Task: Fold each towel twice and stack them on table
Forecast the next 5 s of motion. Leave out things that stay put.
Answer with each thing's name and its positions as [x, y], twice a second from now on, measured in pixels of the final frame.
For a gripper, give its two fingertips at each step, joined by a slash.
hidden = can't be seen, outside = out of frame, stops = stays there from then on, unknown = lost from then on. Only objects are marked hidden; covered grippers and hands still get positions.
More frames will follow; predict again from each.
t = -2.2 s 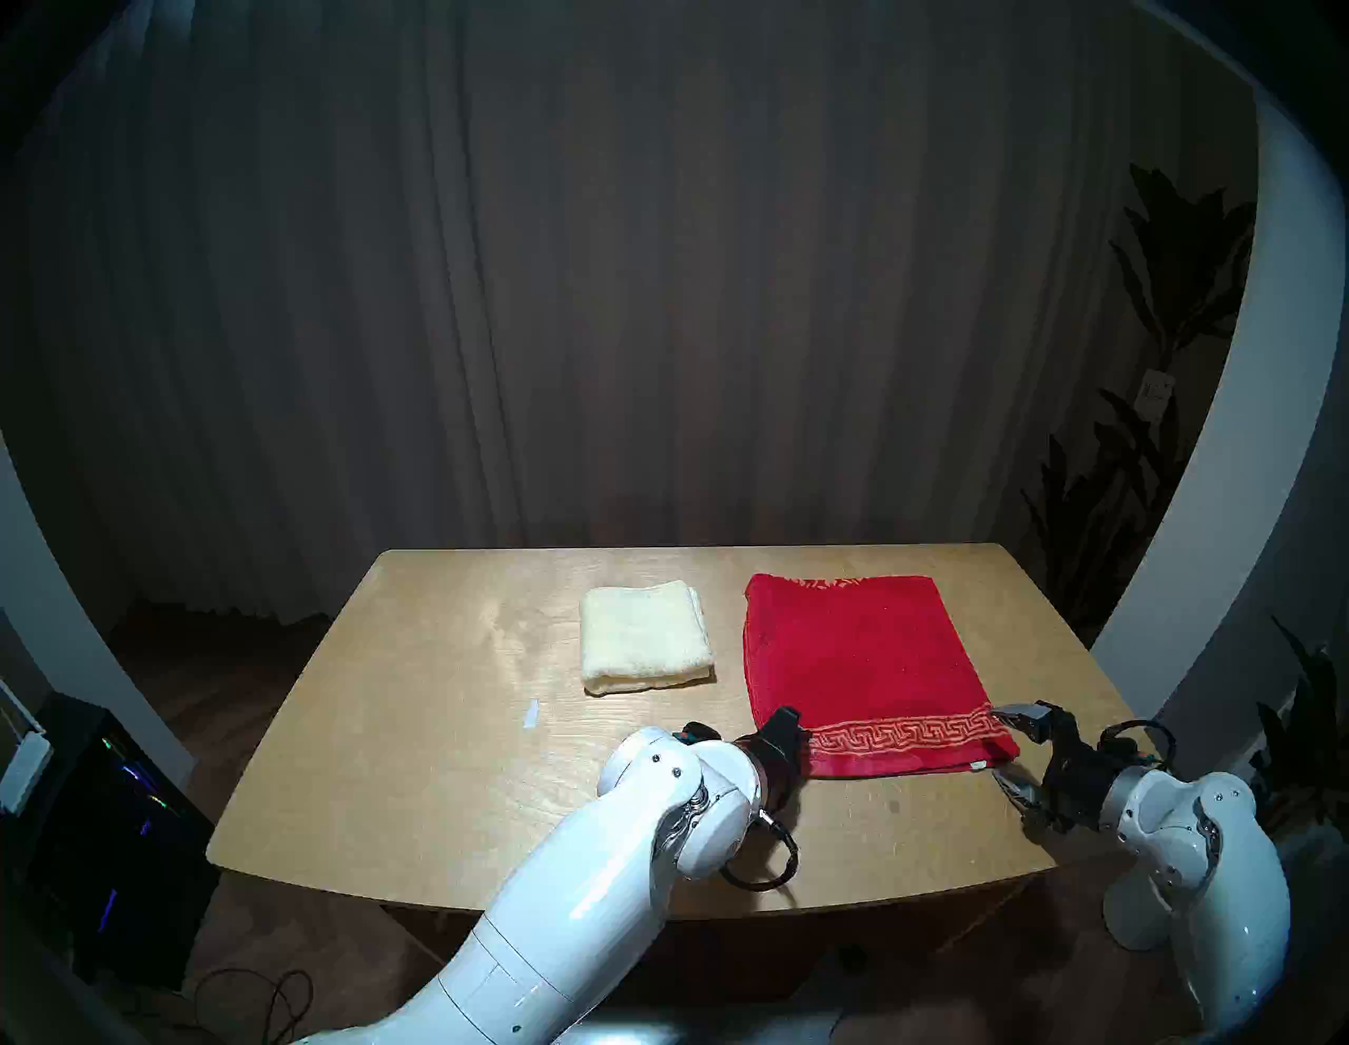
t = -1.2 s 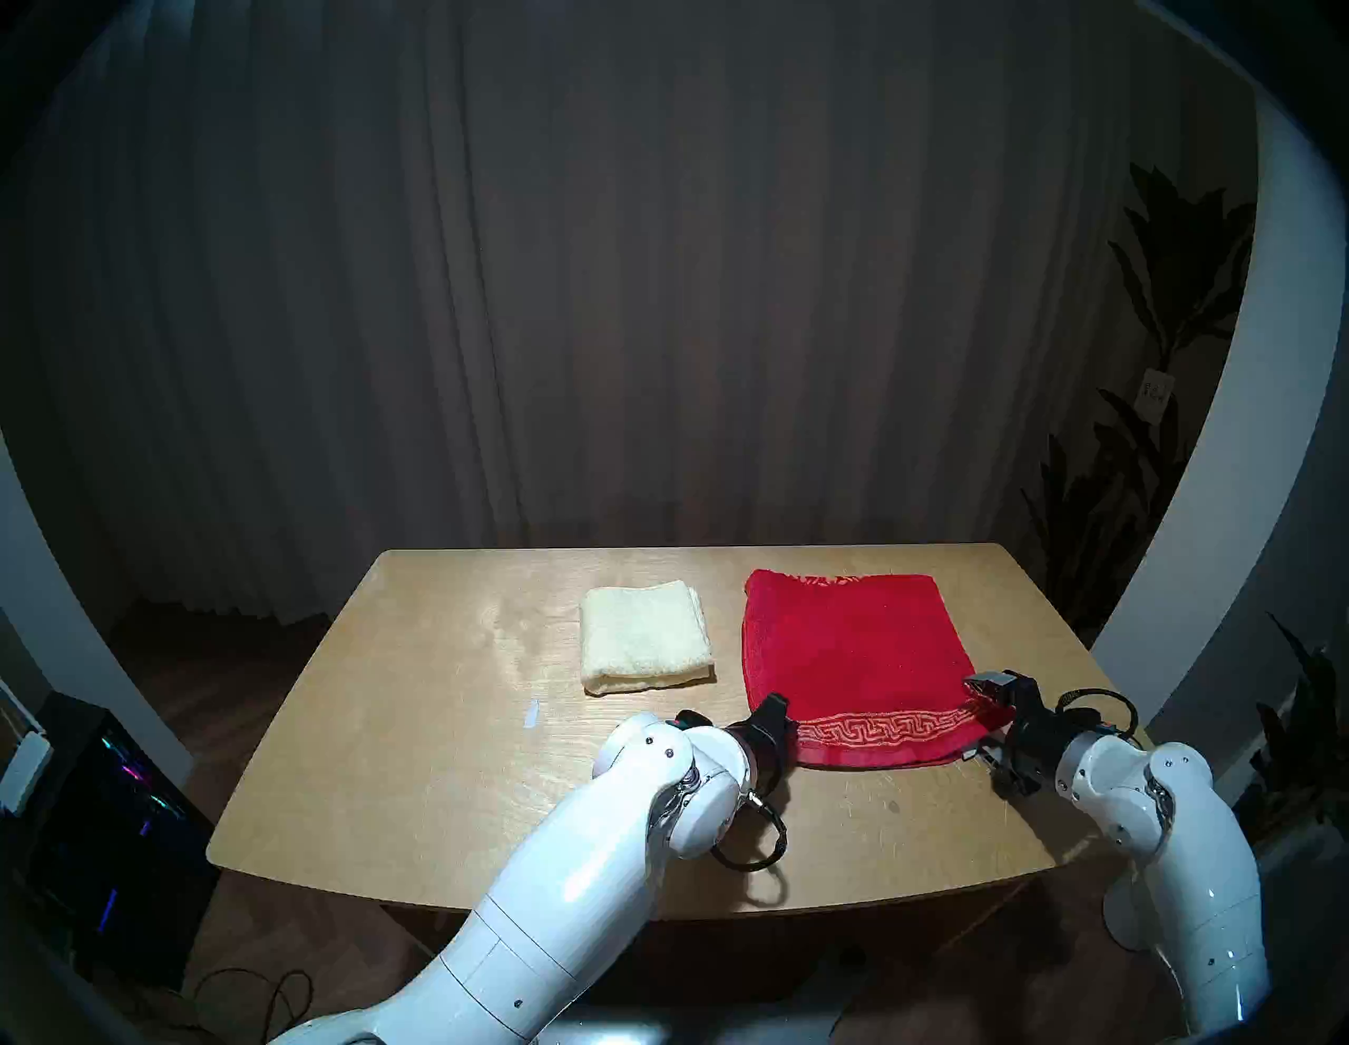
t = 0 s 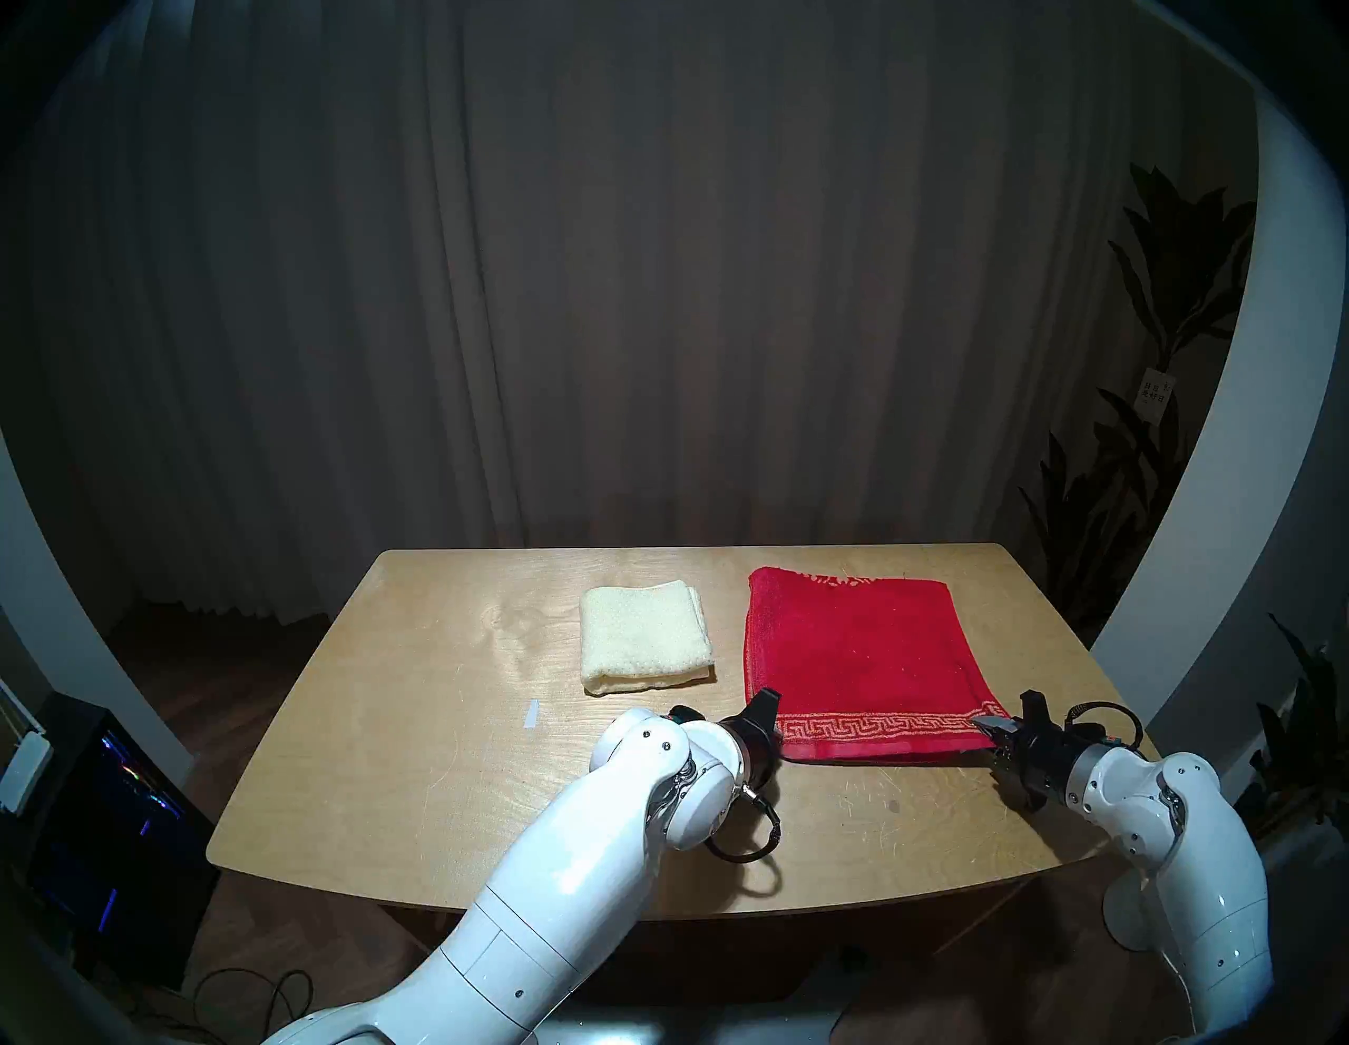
red patterned towel: [864, 666] [862, 654] [859, 643] [858, 633] [859, 626] [860, 619] [856, 615] [852, 612] [849, 608] stops
robot's left gripper: [776, 746]/[777, 744] [762, 735]/[763, 733] [759, 710]/[760, 708] [767, 667]/[768, 666] [773, 635]/[774, 633] [764, 610]/[765, 609] [762, 602]/[763, 600] [772, 591]/[773, 590] [771, 584]/[772, 582] [752, 579]/[753, 577] [754, 577]/[755, 576]
robot's right gripper: [966, 724]/[966, 721] [962, 705]/[962, 702] [964, 681]/[963, 678] [966, 653]/[965, 650] [966, 621]/[966, 618] [952, 597]/[952, 595] [944, 585]/[944, 583] [950, 581]/[950, 578] [950, 572]/[950, 569] [961, 575]/[955, 529] [957, 569]/[953, 531]

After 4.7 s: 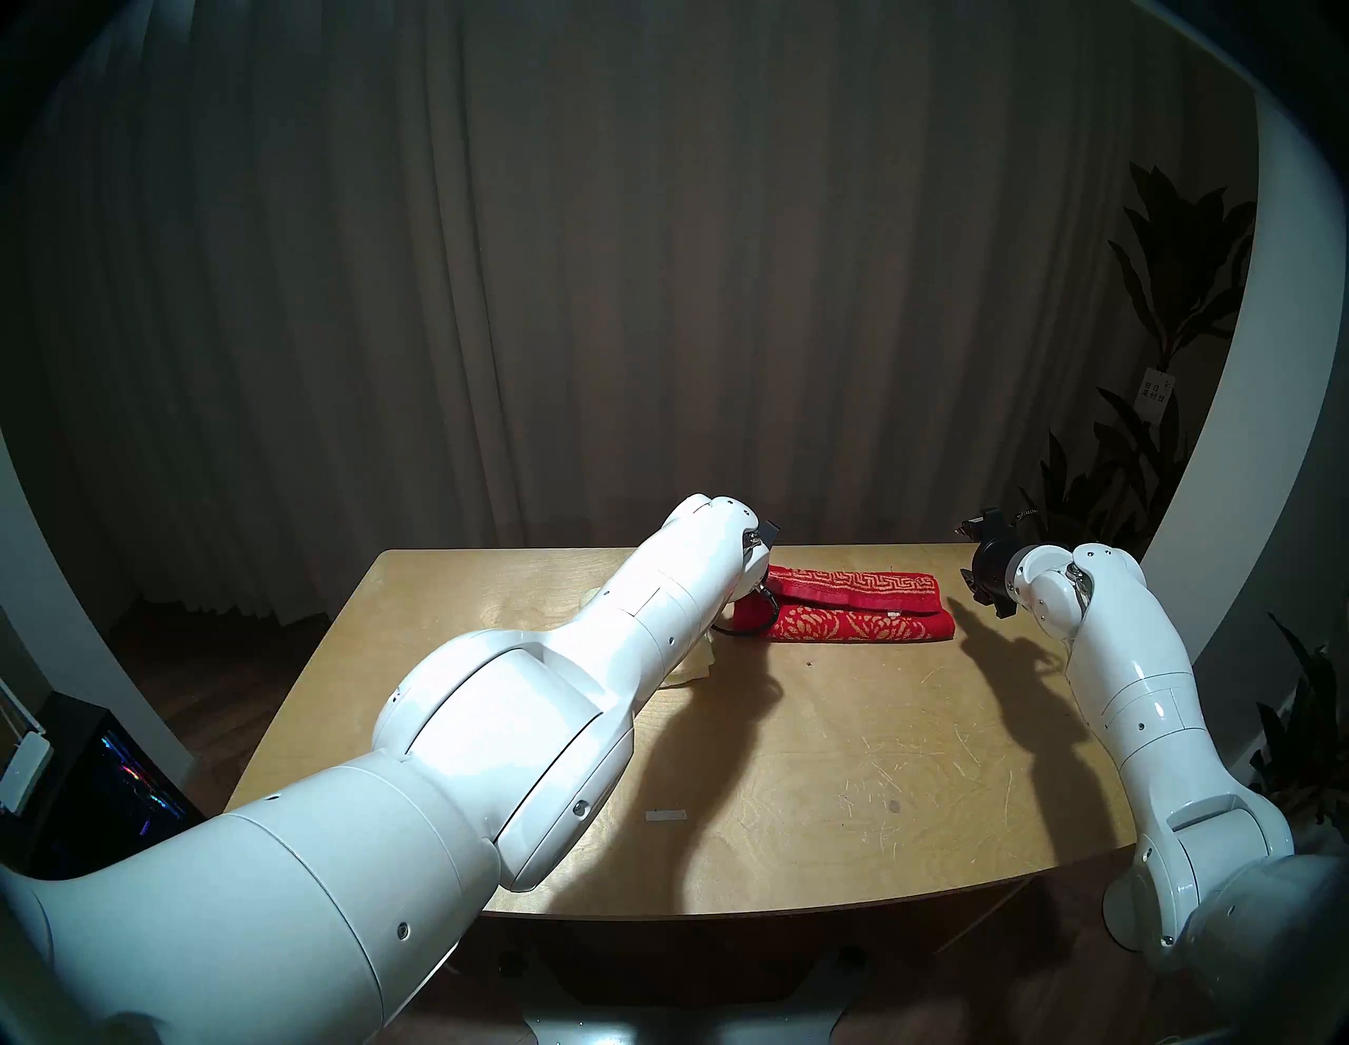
robot's left gripper: [753, 576]/[754, 575] [755, 572]/[756, 571] [760, 557]/[763, 553] [745, 574]/[774, 532] [764, 578]/[793, 536] [765, 598]/[796, 559] [764, 592]/[796, 554] [772, 592]/[804, 554] [766, 592]/[798, 555] [757, 592]/[789, 555] [743, 587]/[774, 550]
robot's right gripper: [961, 568]/[956, 530] [952, 576]/[948, 536] [965, 582]/[961, 539] [970, 588]/[967, 546] [960, 595]/[958, 555] [935, 614]/[933, 565] [928, 616]/[924, 567] [928, 598]/[924, 550] [916, 599]/[911, 552] [910, 601]/[904, 555] [900, 589]/[896, 547]

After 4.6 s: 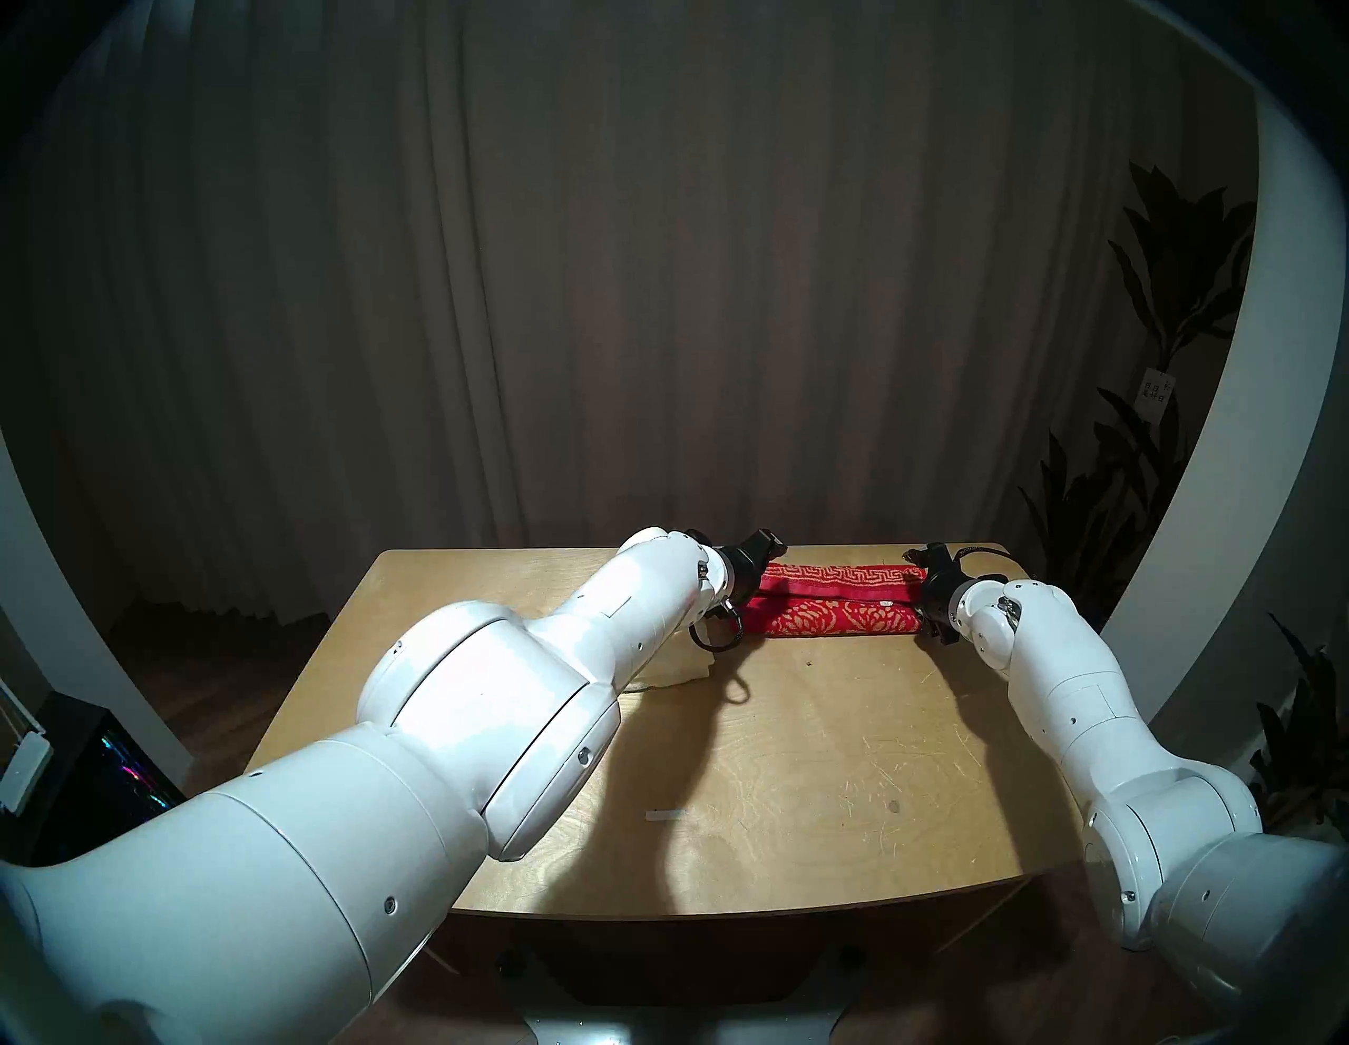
robot's left gripper: [756, 592]/[787, 555] [740, 585]/[771, 548] [730, 579]/[759, 541] [719, 570]/[747, 532] [723, 568]/[751, 531] [711, 562]/[737, 524] [678, 561]/[701, 523] [656, 561]/[677, 523] [658, 540]/[678, 503] [674, 534]/[696, 499] [689, 539]/[712, 505]
robot's right gripper: [909, 601]/[903, 555] [896, 584]/[893, 543] [886, 565]/[884, 521] [886, 536]/[885, 491] [882, 542]/[879, 497] [858, 528]/[854, 484] [841, 558]/[834, 514] [828, 534]/[820, 490] [857, 532]/[849, 488] [890, 550]/[883, 507] [913, 561]/[906, 518]

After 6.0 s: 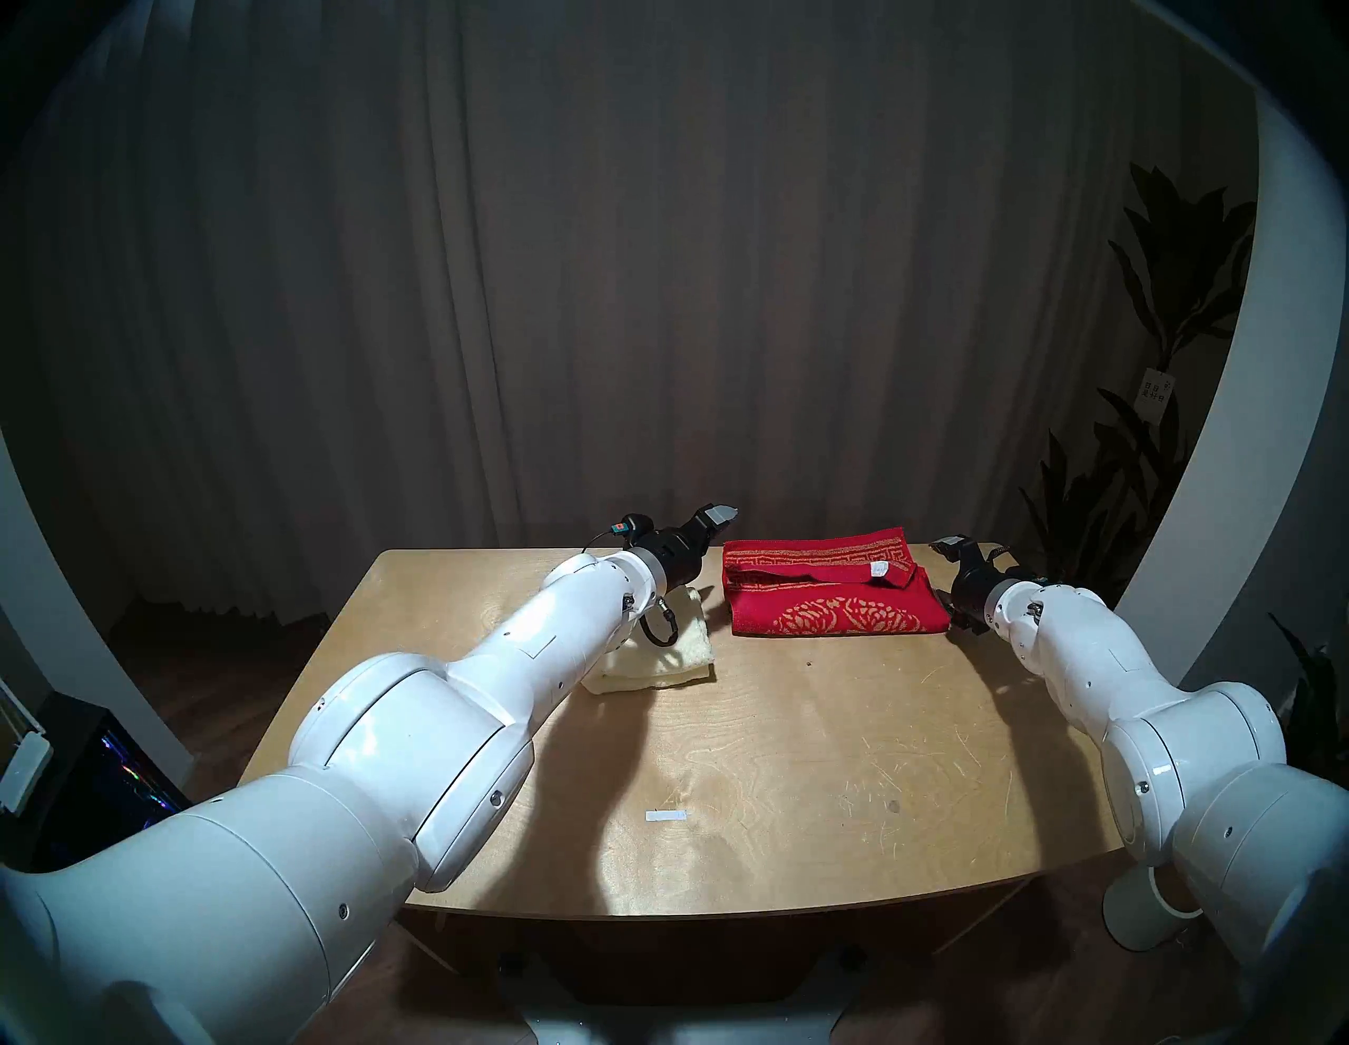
red patterned towel: [828, 586] [828, 586] [828, 586] [822, 586] [814, 585] stops
robot's left gripper: [713, 545]/[738, 514] [716, 543]/[740, 511] [702, 531]/[725, 499] [674, 523]/[696, 491] [637, 516]/[657, 483] [608, 517]/[625, 483] [579, 529]/[595, 494] [567, 538]/[581, 503] [569, 538]/[582, 504] [577, 539]/[589, 505] [588, 537]/[599, 503]
robot's right gripper: [936, 588]/[929, 545] [943, 606]/[936, 563] [945, 611]/[939, 568] [929, 614]/[924, 572] [901, 614]/[894, 572] [894, 604]/[884, 564] [874, 606]/[861, 578] [869, 622]/[868, 620] [911, 601]/[910, 600] [947, 592]/[946, 591] [980, 626]/[944, 599]

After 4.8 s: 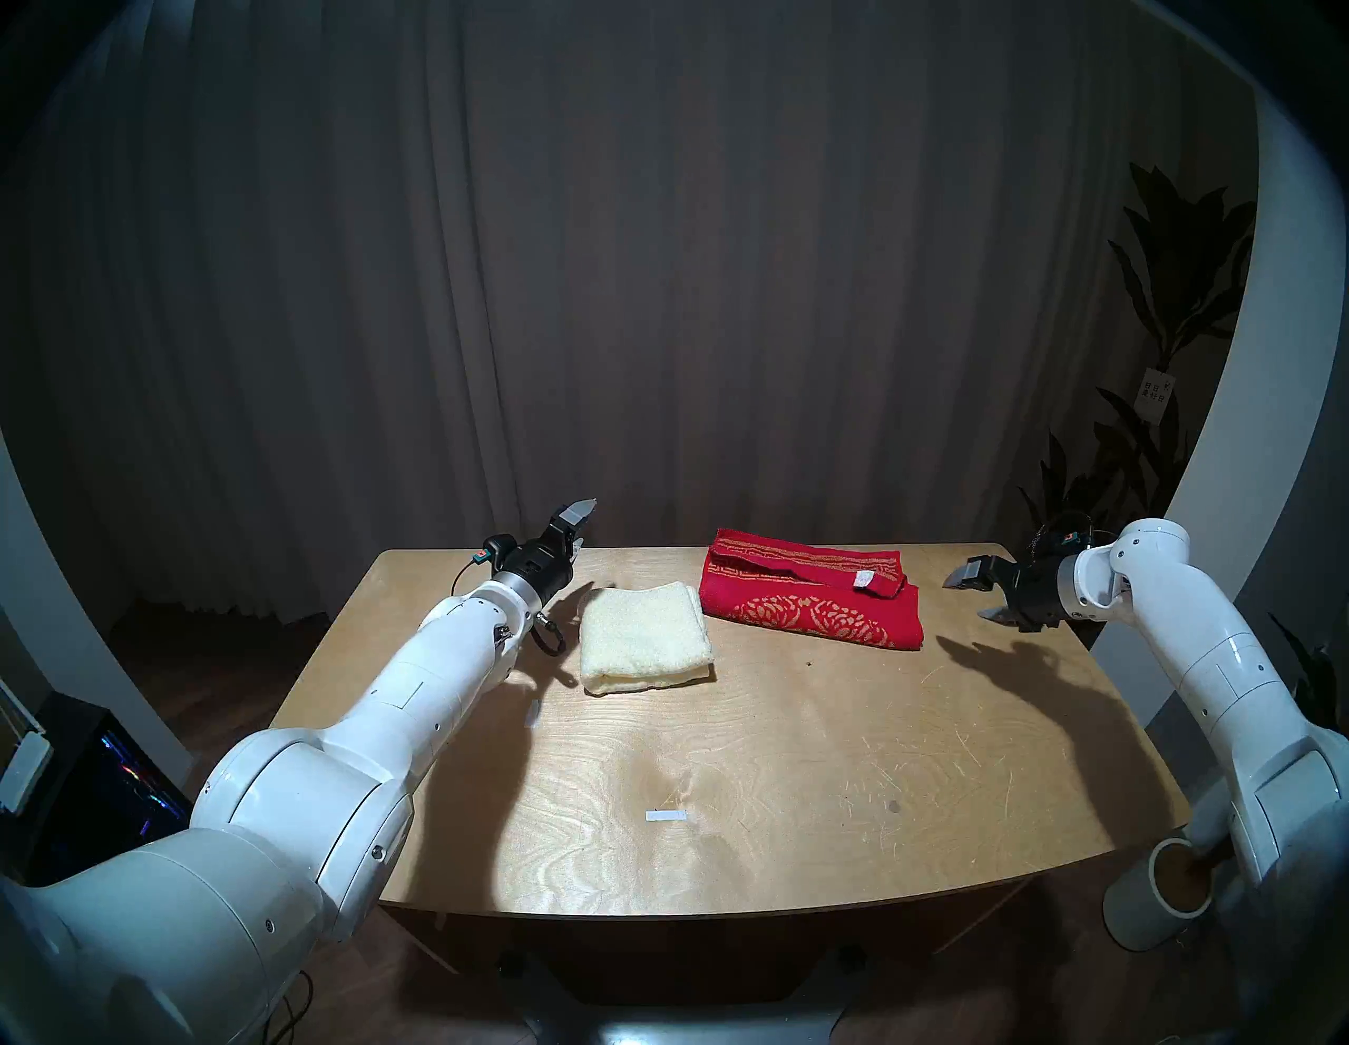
robot's left gripper: [584, 537]/[596, 504] [594, 536]/[604, 503] [595, 537]/[606, 505] [589, 548]/[602, 517] [577, 554]/[593, 524] [558, 559]/[575, 527] [547, 573]/[566, 540] [539, 585]/[559, 549] [536, 599]/[559, 559] stops
robot's right gripper: [967, 604]/[955, 594] [978, 649]/[941, 623] [974, 674]/[936, 646] [958, 671]/[924, 638] [953, 659]/[923, 622] [945, 654]/[917, 612] [945, 664]/[920, 616] [948, 676]/[929, 623] [937, 662]/[921, 610] [930, 656]/[914, 606] [919, 651]/[902, 602]

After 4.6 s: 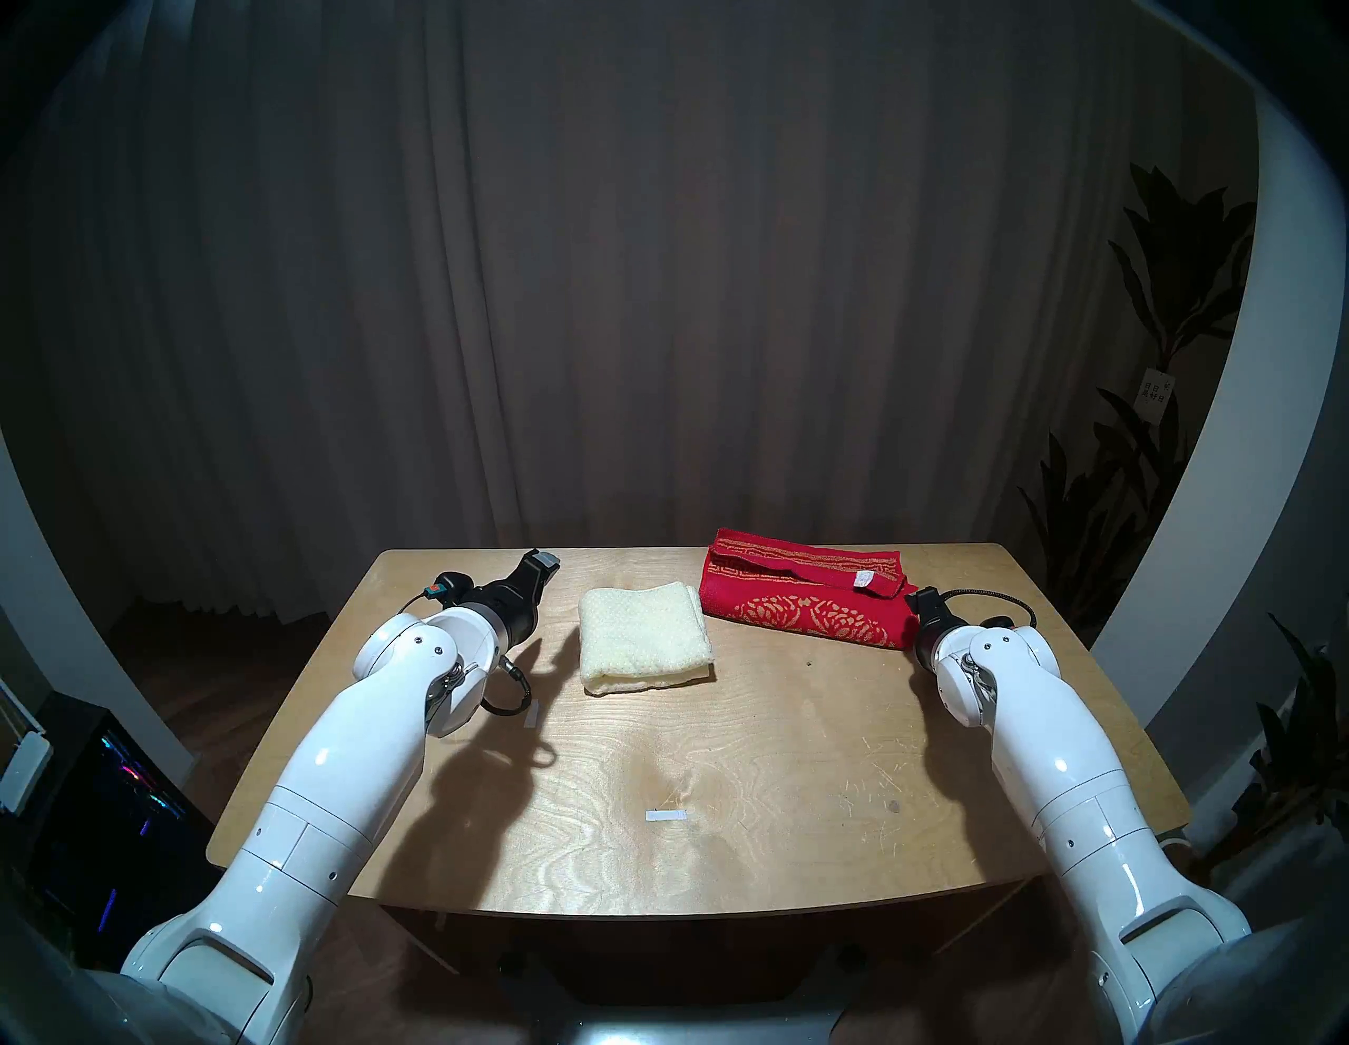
red patterned towel: [809, 590] [809, 590] [814, 592] [826, 597] [843, 603] [866, 605] [858, 603] [845, 597] [833, 592] [786, 598] [767, 600]
robot's left gripper: [532, 605]/[558, 563] [530, 603]/[555, 560] [521, 602]/[546, 559] [526, 605]/[550, 562] [555, 613]/[580, 570] [575, 613]/[600, 569] [555, 618]/[578, 572] [524, 626]/[545, 579] [504, 633]/[522, 584] [481, 631]/[495, 580] [468, 635]/[481, 584]
robot's right gripper: [927, 654]/[911, 604] [916, 649]/[899, 600] [897, 639]/[883, 606] [890, 629]/[889, 627] [930, 642]/[929, 640] [959, 641]/[958, 640] [949, 614]/[948, 613] [915, 585]/[913, 584] [871, 566]/[869, 566] [817, 566]/[815, 567] [795, 575]/[793, 575]

